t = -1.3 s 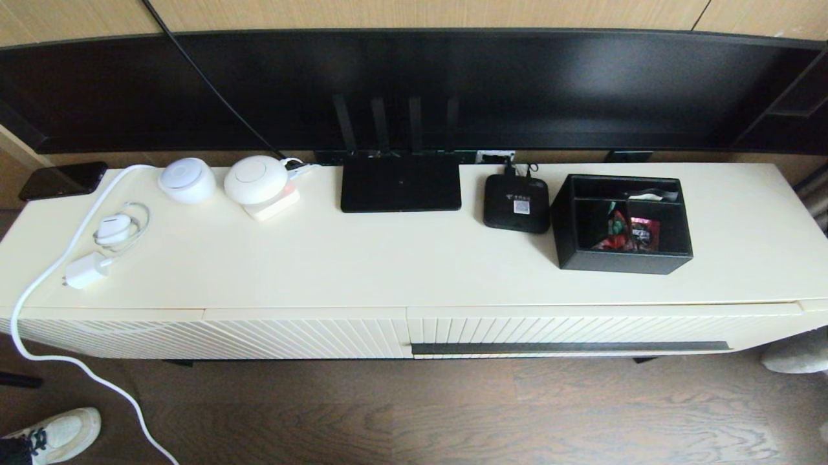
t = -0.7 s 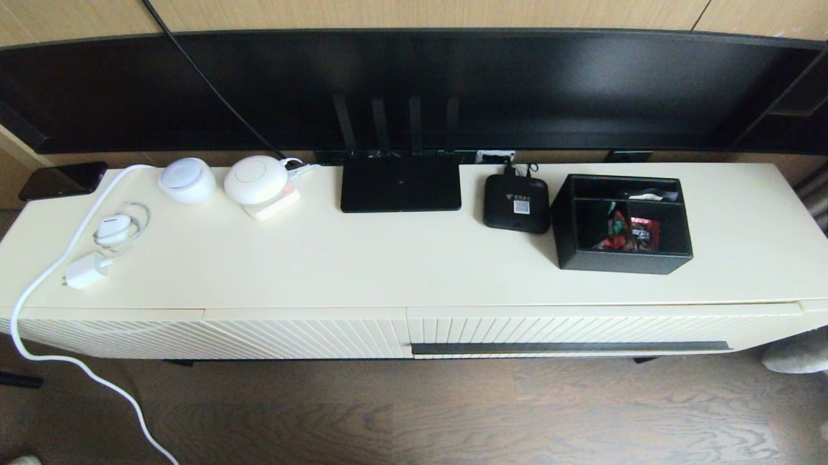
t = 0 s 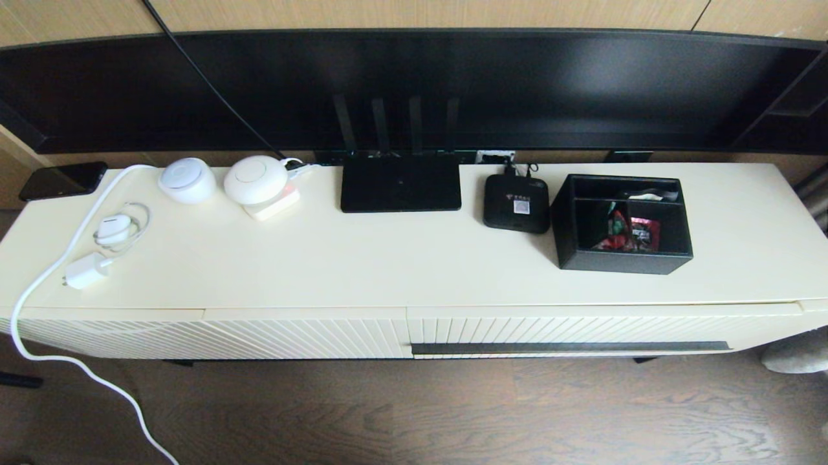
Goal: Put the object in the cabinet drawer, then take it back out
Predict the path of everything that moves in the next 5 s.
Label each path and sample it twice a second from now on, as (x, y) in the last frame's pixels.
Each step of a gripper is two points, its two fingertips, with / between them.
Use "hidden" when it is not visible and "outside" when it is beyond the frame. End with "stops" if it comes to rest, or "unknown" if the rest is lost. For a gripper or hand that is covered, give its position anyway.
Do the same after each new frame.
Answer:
robot's right gripper: outside outside outside (810, 264)/(811, 262) (719, 314)/(720, 312) (664, 364)/(664, 362) (613, 373)/(613, 371) (588, 377)/(588, 375) (592, 420)/(591, 382) (579, 439)/(574, 381) (572, 422)/(569, 362)

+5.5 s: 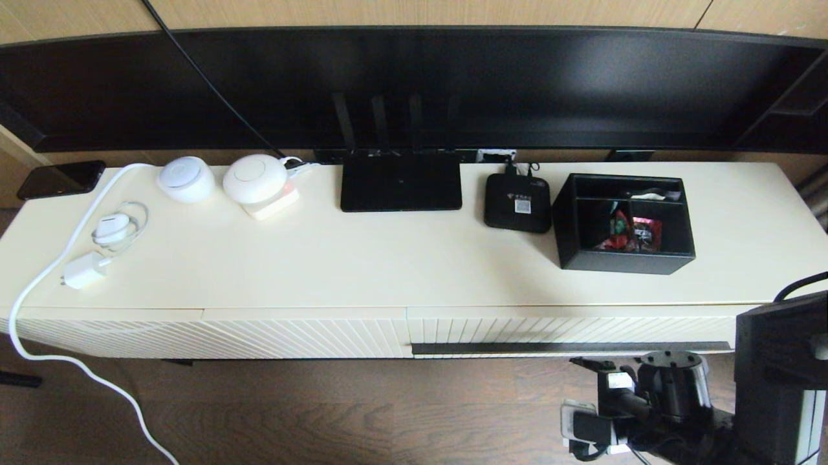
cream drawer with black handle: (587, 307) (587, 307) (587, 307) (587, 307) (587, 307) (587, 308) (593, 325) stops
robot's right gripper: (567, 411)/(566, 351) (567, 407)/(567, 348) (564, 398)/(565, 341) (562, 397)/(562, 340) (561, 395)/(562, 338) (564, 406)/(563, 347) (575, 433)/(570, 369) (582, 436)/(577, 369) (593, 423)/(593, 354) (600, 400)/(605, 342) (610, 352)/(610, 350)

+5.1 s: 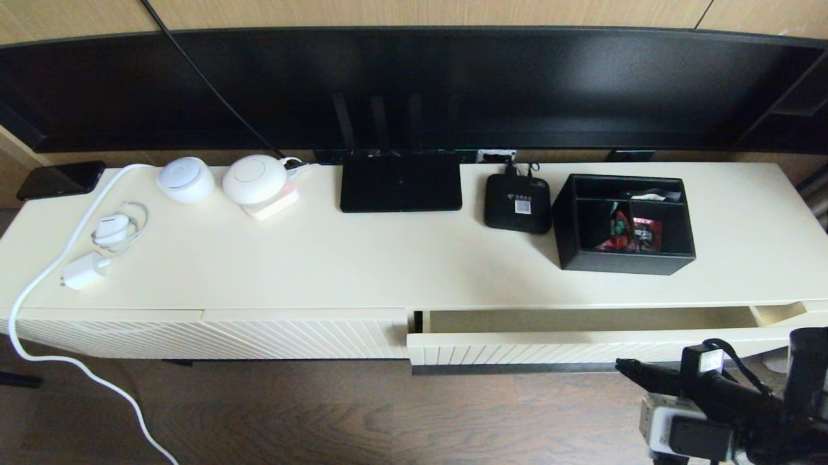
cream drawer with black handle: (593, 323) (593, 323) (593, 323) (593, 323) (593, 323) (593, 326) (595, 331) (598, 340) (601, 351) (605, 365) (610, 378)
robot's right gripper: (615, 352)/(615, 351) (658, 341)/(658, 339) (684, 348)/(685, 347) (637, 317)/(639, 316) (620, 314)/(622, 314) (617, 309)/(619, 309) (613, 315)/(615, 315) (620, 335)/(621, 335) (635, 363)/(637, 363) (652, 399)/(653, 399) (661, 427)/(663, 427)

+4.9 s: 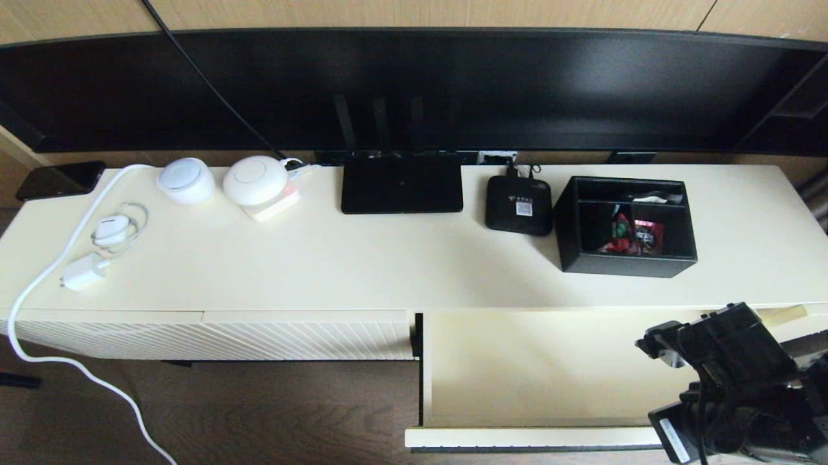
black organizer box: (624, 223) (624, 223) (624, 223) (624, 223) (624, 223) (624, 223) (624, 223) (627, 225) (633, 228) (639, 231) (656, 252)
robot's right gripper: (659, 424)/(661, 423) (661, 401)/(663, 400) (683, 322)/(685, 321) (702, 246)/(730, 241) (628, 228)/(687, 225) (598, 216)/(665, 220) (590, 201)/(657, 214) (599, 208)/(665, 222) (624, 221)/(630, 222) (627, 224)/(629, 224) (640, 223)/(642, 223)

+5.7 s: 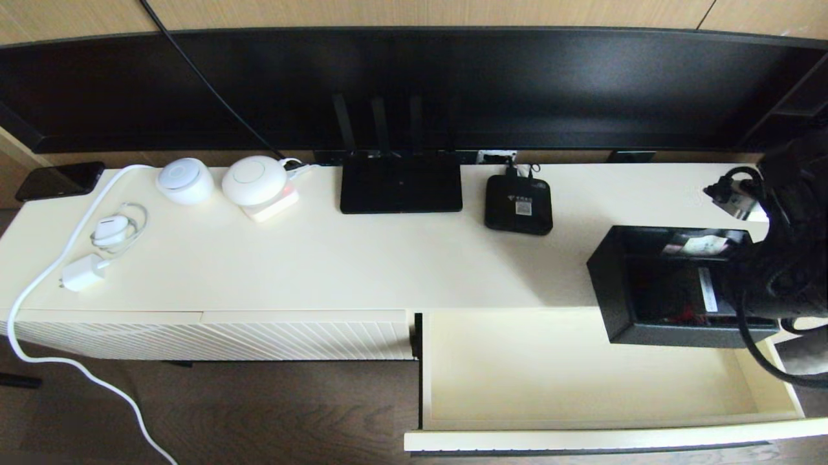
black organizer box: (682, 287) (679, 333) (671, 359) (655, 356) (640, 354) (627, 357) (618, 362) (609, 365) stops
robot's right gripper: (674, 279)/(676, 279) (690, 343)/(692, 343) (652, 343)/(654, 343) (624, 329)/(627, 329) (619, 333)/(622, 333) (621, 352)/(623, 353) (608, 355)/(611, 355) (600, 361)/(602, 361) (592, 357)/(601, 357) (584, 338)/(628, 337) (621, 331)/(675, 326)

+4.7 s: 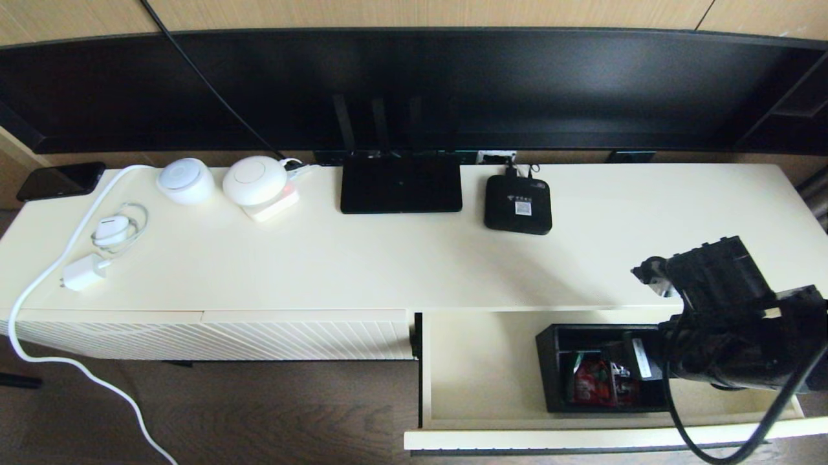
black organizer box: (604, 368) (604, 368) (604, 368) (604, 368) (604, 368) (604, 368) (600, 358) (592, 329) (589, 311) hidden hidden
cream drawer with black handle: (611, 380) (611, 380) (611, 380) (611, 380) (611, 380) (611, 380) (608, 371) (600, 346) (593, 326) (590, 319) (588, 312)
robot's right gripper: (595, 332)/(649, 329) (656, 338)/(692, 333) (702, 416)/(703, 415) outside outside (622, 463)/(623, 461) (602, 431)/(603, 430) (581, 373)/(582, 372) (565, 323)/(566, 322) (558, 314)/(559, 313) (573, 315)/(575, 314)

